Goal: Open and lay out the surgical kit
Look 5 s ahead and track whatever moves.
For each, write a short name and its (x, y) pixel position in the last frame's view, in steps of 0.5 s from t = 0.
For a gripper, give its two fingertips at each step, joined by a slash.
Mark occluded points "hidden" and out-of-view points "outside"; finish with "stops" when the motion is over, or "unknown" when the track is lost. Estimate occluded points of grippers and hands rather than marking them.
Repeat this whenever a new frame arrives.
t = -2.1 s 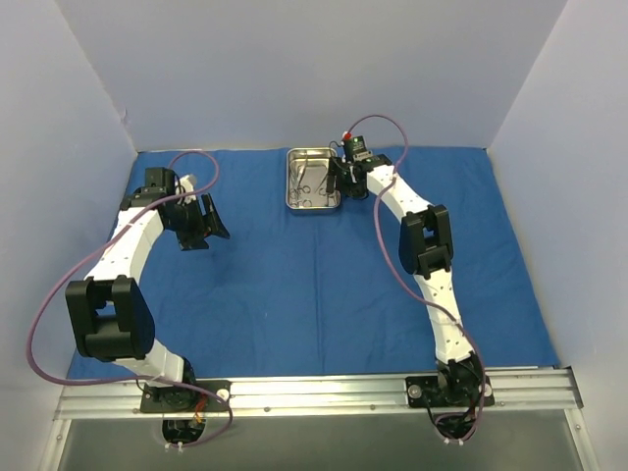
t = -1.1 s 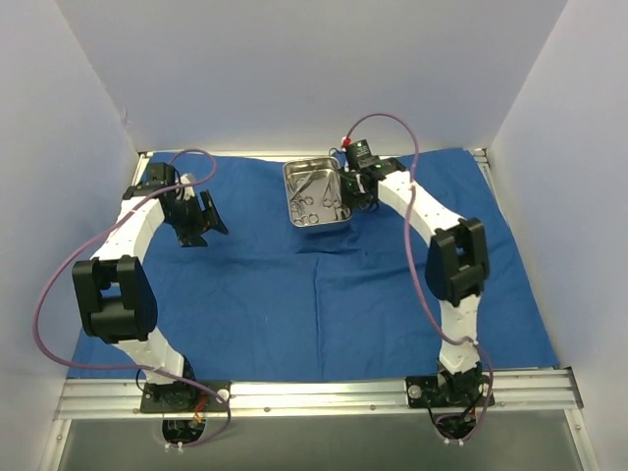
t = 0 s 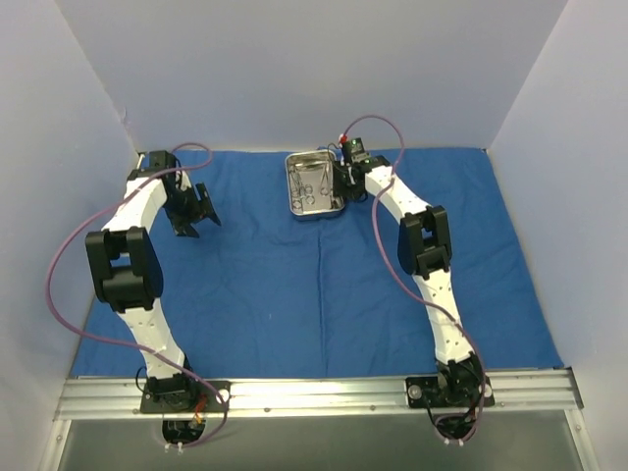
left gripper: (220, 225)/(198, 236) (215, 212)/(201, 221) (212, 201)/(208, 204) (187, 205)/(183, 209) (203, 202)/(187, 209) (213, 202)/(186, 212) (192, 210)/(165, 219) (194, 209)/(168, 219) (226, 201)/(202, 216) (220, 204)/(196, 220) (210, 206)/(185, 221)
right gripper: (335, 195)/(341, 196) (365, 188)/(376, 191) (409, 180)/(413, 183) (430, 182)/(434, 185) (406, 177)/(421, 181) (392, 175)/(416, 181) (414, 179)/(437, 185) (410, 195)/(436, 201) (388, 229)/(422, 232) (390, 227)/(424, 229) (371, 233)/(405, 230)

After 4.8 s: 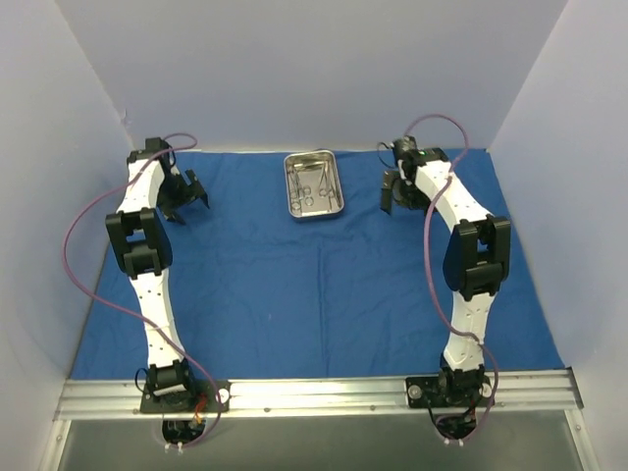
left gripper: (209, 208)/(185, 224) (212, 201)/(186, 217) (217, 206)/(191, 221) (247, 227)/(220, 239) (244, 242)/(216, 257) (235, 232)/(206, 246) (249, 199)/(221, 208) (262, 219)/(236, 226) (250, 206)/(226, 219) (240, 201)/(213, 213) (263, 193)/(240, 206)
right gripper: (386, 213)/(420, 212) (343, 271)/(377, 265) (331, 292)/(366, 283) (346, 234)/(378, 231) (356, 231)/(389, 232) (372, 223)/(405, 221) (360, 197)/(388, 197) (355, 207)/(384, 207) (351, 199)/(379, 199) (355, 207)/(387, 206) (349, 247)/(383, 241)

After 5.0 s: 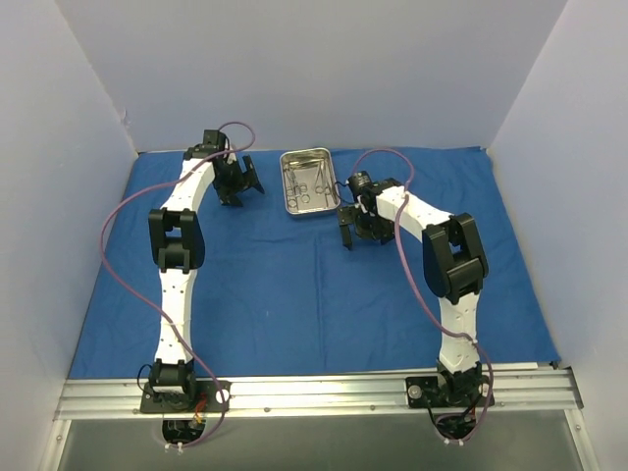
left gripper: (264, 192)/(241, 206) (264, 190)/(242, 204) (248, 195)/(223, 209) (227, 217)/(197, 228) (227, 252)/(196, 263) (223, 263)/(191, 273) (218, 257)/(186, 268) (214, 251)/(184, 265) (211, 246)/(182, 261) stops
right gripper: (348, 249)/(383, 243) (352, 258)/(386, 253) (353, 251)/(387, 247) (345, 226)/(378, 224) (350, 222)/(381, 221) (362, 226)/(394, 225) (356, 214)/(386, 213) (339, 198)/(367, 199) (323, 181)/(348, 184) (324, 193)/(343, 195) (333, 189)/(339, 191)

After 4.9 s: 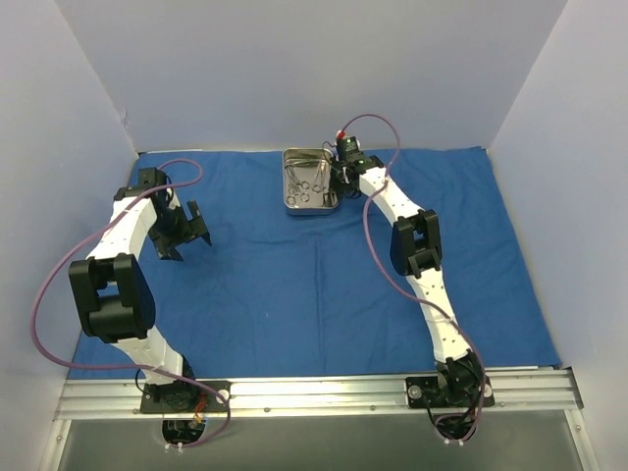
steel instrument tray: (310, 181) (321, 171) (335, 180) (349, 197) stops
steel ring-handled forceps: (297, 181) (308, 172) (321, 181) (334, 198) stops
left gripper: (211, 245)/(182, 261) (211, 245)/(182, 260) (212, 245)/(183, 260) (213, 245)/(185, 260) (215, 243)/(186, 258) (217, 240)/(188, 254) (221, 233)/(193, 247) (225, 228)/(198, 240) stops
right gripper: (332, 190)/(338, 192) (343, 181)/(348, 183) (357, 188)/(362, 189) (368, 200)/(374, 201) (352, 187)/(361, 190) (342, 175)/(354, 179) (359, 168)/(372, 173) (371, 162)/(384, 168) (355, 164)/(370, 169) (340, 168)/(357, 172) (336, 183)/(353, 185)

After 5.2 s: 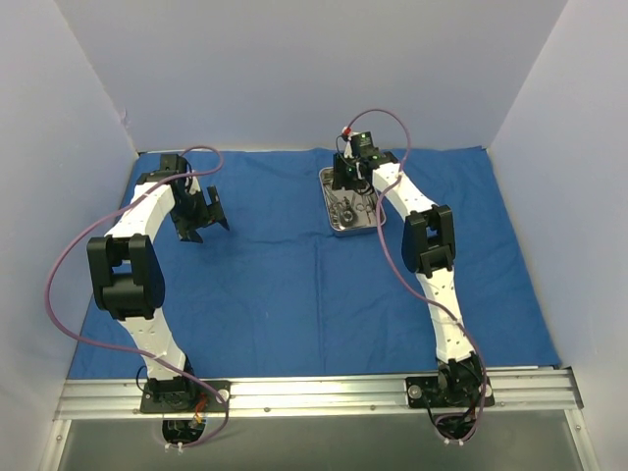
steel ring-handled forceps: (338, 200) (338, 200) (339, 203) (344, 206) (350, 207) (350, 207) (350, 207) (350, 208) (350, 207) (344, 202) (311, 208)
left gripper: (229, 230)/(202, 242) (229, 230)/(202, 242) (230, 232)/(203, 245) (235, 234)/(209, 248) (248, 226)/(223, 242) (259, 222)/(235, 236) (262, 222)/(238, 236) (261, 221)/(238, 236) (261, 219)/(238, 234) (264, 210)/(243, 227) (274, 197)/(259, 214)
right gripper: (334, 189)/(350, 190) (333, 197)/(348, 197) (334, 202)/(345, 202) (344, 207)/(352, 207) (353, 206)/(364, 205) (348, 206)/(361, 205) (347, 211)/(360, 210) (348, 213)/(358, 212) (348, 210)/(353, 210) (341, 204)/(346, 205) (311, 218)/(315, 219)

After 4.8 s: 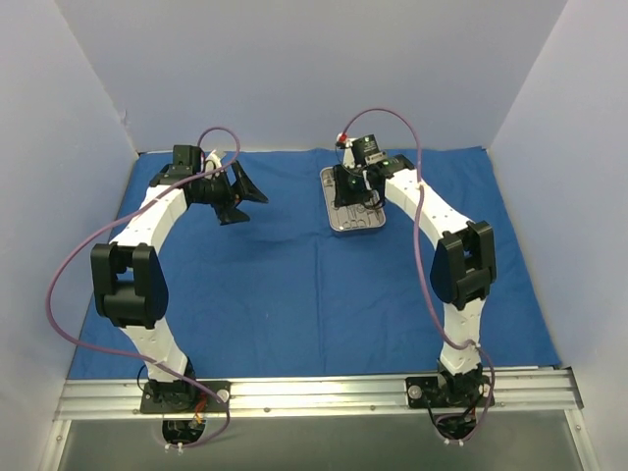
steel ring-handled forceps: (337, 198) (287, 217) (286, 218) (286, 222) (274, 246) (281, 284) (280, 291) (281, 292) stops
left gripper: (268, 201)/(249, 219) (281, 194)/(269, 210) (286, 202)/(277, 214) (286, 210)/(283, 214) (279, 239)/(276, 242) (287, 277)/(283, 280) (286, 284)/(282, 286) (281, 279)/(268, 283) (275, 272)/(255, 279) (263, 256)/(241, 259) (261, 256)/(239, 260)
right gripper: (336, 205)/(339, 206) (287, 230)/(291, 231) (284, 229)/(289, 230) (279, 232)/(299, 230) (311, 212)/(336, 211) (346, 179)/(370, 182) (341, 179)/(365, 181) (345, 176)/(367, 180) (349, 174)/(369, 178) (347, 186)/(364, 187) (354, 195)/(368, 196)

